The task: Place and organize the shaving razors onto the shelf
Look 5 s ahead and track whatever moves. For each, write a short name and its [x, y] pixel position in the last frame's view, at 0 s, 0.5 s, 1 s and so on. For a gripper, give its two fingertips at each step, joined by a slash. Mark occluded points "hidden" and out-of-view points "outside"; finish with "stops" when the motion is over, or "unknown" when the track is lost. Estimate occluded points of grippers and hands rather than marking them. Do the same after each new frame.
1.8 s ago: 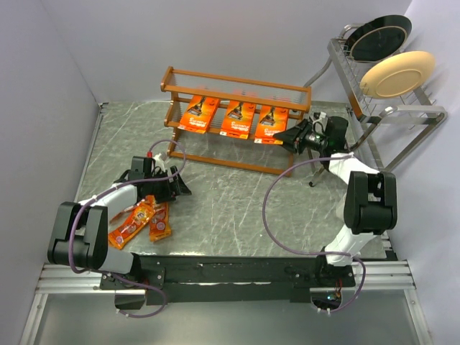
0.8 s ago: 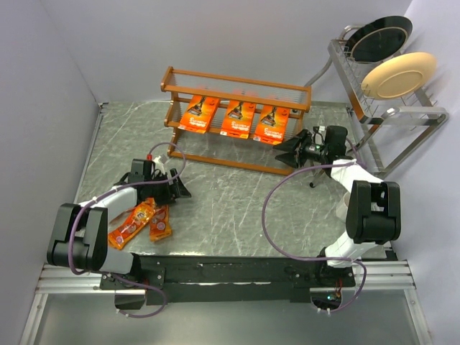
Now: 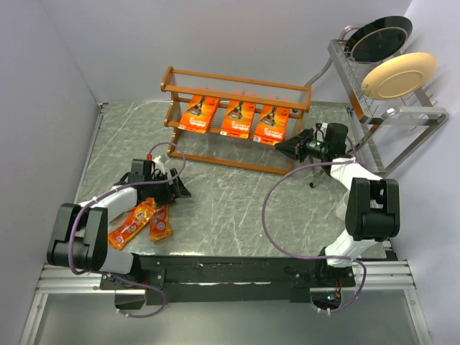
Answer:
orange razor pouch: [160, 216] [160, 216] [160, 216] [160, 216] [160, 216] [160, 216] [160, 216] [160, 216] [160, 216] [160, 215] [168, 204]
robot's left gripper: [175, 200]/[190, 195] [175, 200]/[190, 195] [175, 200]/[191, 194] [151, 168]/[171, 160] outside/[16, 38] [19, 86]/[5, 63] [69, 120]/[80, 97] [95, 181]/[114, 162] [99, 185]/[116, 166] [99, 186]/[116, 166] [138, 199]/[149, 182]
robot's right gripper: [276, 145]/[276, 147] [278, 141]/[278, 141] [280, 137]/[282, 148] [277, 164]/[285, 179] [273, 195]/[287, 206] [268, 203]/[283, 213] [250, 203]/[265, 207] [191, 205]/[206, 205] [166, 230]/[181, 233] [160, 236]/[167, 239] [171, 219]/[171, 219]

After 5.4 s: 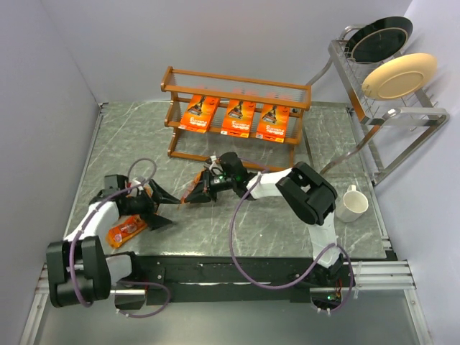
orange razor pouch: [193, 188] [201, 185] [209, 183] [222, 179] [249, 171] [264, 168] [264, 166] [263, 160] [260, 153] stops
robot's left gripper: [172, 221]/[180, 201] [190, 209]/[193, 190] [198, 196]/[199, 192] [215, 189]/[215, 189] [245, 180]/[245, 180] [260, 181]/[260, 180] [262, 185]/[265, 177] [252, 192]/[259, 176] [232, 201]/[241, 183] [195, 191]/[209, 178] [139, 192]/[157, 198]
robot's right gripper: [185, 201]/[185, 201] [195, 200]/[195, 200] [199, 199]/[200, 200] [234, 178]/[242, 182] [257, 195]/[266, 199] [266, 198]/[271, 203] [261, 184]/[264, 188] [259, 176]/[261, 178] [258, 168]/[260, 171] [258, 181]/[264, 189] [260, 187]/[268, 194]

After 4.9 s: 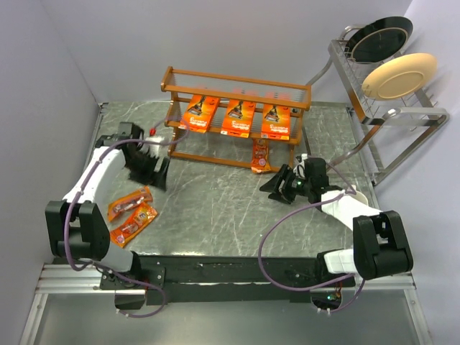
orange razor pouch: [132, 226] [132, 227] [133, 225] [151, 215] [180, 206] [198, 201] [198, 199] [206, 192] [209, 190] [210, 187] [213, 181]
robot's left gripper: [147, 185]/[166, 190] [124, 222]/[142, 230] [129, 216]/[140, 222] [166, 202]/[169, 204] [194, 200]/[196, 198] [195, 197]/[198, 194] [194, 196]/[198, 192] [184, 198]/[196, 186] [195, 212]/[200, 199] [207, 201]/[208, 197] [211, 184]/[211, 184]
robot's right gripper: [260, 188]/[268, 195] [260, 185]/[269, 193] [256, 186]/[265, 193] [253, 190]/[263, 196] [227, 201]/[236, 204] [203, 209]/[211, 210] [199, 217]/[205, 218] [203, 208]/[203, 208] [209, 202]/[209, 202] [210, 204]/[210, 204] [222, 193]/[229, 197]

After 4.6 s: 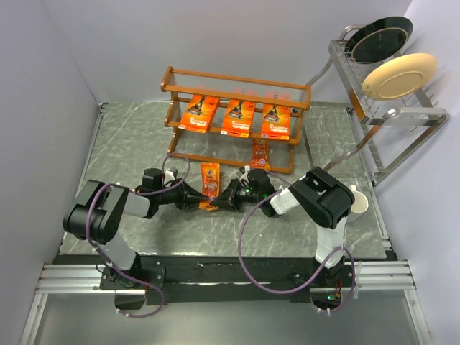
orange razor box: [200, 111] [200, 111] [200, 111] [204, 105] [204, 105] [205, 104] stops
orange razor pouch: [210, 186] [213, 180] [221, 175] [229, 163] [229, 163] [228, 160] [231, 156] [232, 153] [232, 151] [232, 149] [233, 146]
robot's left gripper: [207, 200]/[208, 198] [212, 183]/[212, 183] [219, 181]/[219, 181] [228, 171]/[228, 171] [226, 173]/[226, 173] [224, 170]/[224, 169] [227, 166]/[227, 165] [226, 167]/[228, 157] [212, 180]/[216, 169] [193, 181]/[201, 173] [182, 180]/[193, 175]
robot's right gripper: [210, 204]/[211, 204] [227, 194]/[233, 198] [233, 201]/[241, 204] [238, 197]/[246, 201] [240, 195]/[248, 199] [240, 195]/[247, 199] [239, 195]/[247, 199] [236, 189]/[244, 193] [220, 185]/[221, 185] [221, 173]/[222, 173] [215, 175]/[223, 174]

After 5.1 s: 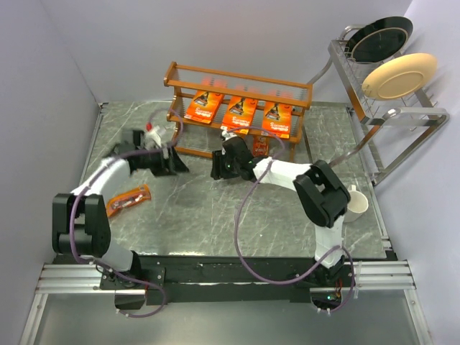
orange razor pouch: [128, 201] [128, 201] [128, 201] [128, 200] [127, 192] [127, 194] [128, 191] [129, 184] [129, 186] [130, 183] [138, 168]
robot's left gripper: [176, 173]/[188, 170] [106, 194]/[121, 199] [104, 197]/[120, 212] [110, 196]/[120, 209] [115, 194]/[118, 197] [115, 192]/[123, 205] [111, 193]/[118, 202] [109, 179]/[117, 188] [111, 183]/[119, 199] [111, 183]/[114, 187] [129, 174]/[129, 174]
robot's right gripper: [211, 175]/[223, 174] [210, 198]/[223, 191] [214, 197]/[226, 189] [214, 196]/[227, 188] [216, 193]/[230, 187] [219, 192]/[233, 187] [220, 193]/[234, 187] [220, 193]/[234, 187] [223, 196]/[237, 191] stops

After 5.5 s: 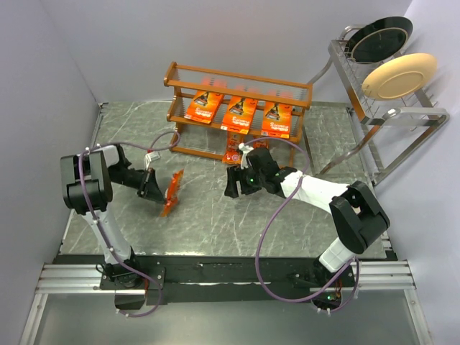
orange razor pouch: [172, 193] [179, 187] [181, 184] [183, 180] [185, 176] [184, 168] [183, 157] [189, 152] [192, 147] [196, 149] [198, 147]
robot's left gripper: [166, 201]/[166, 201] [162, 195]/[165, 190] [165, 202]/[174, 194] [180, 207]/[183, 203] [176, 190]/[176, 189] [180, 184]/[180, 184] [178, 160]/[178, 160] [187, 149]/[187, 149] [188, 135]/[188, 135] [190, 154]/[190, 154] [190, 153]/[190, 153]
robot's right gripper: [226, 193]/[241, 189] [226, 193]/[241, 189] [226, 193]/[241, 189] [230, 194]/[245, 188] [232, 192]/[248, 186] [247, 185]/[263, 180] [251, 184]/[267, 176] stops

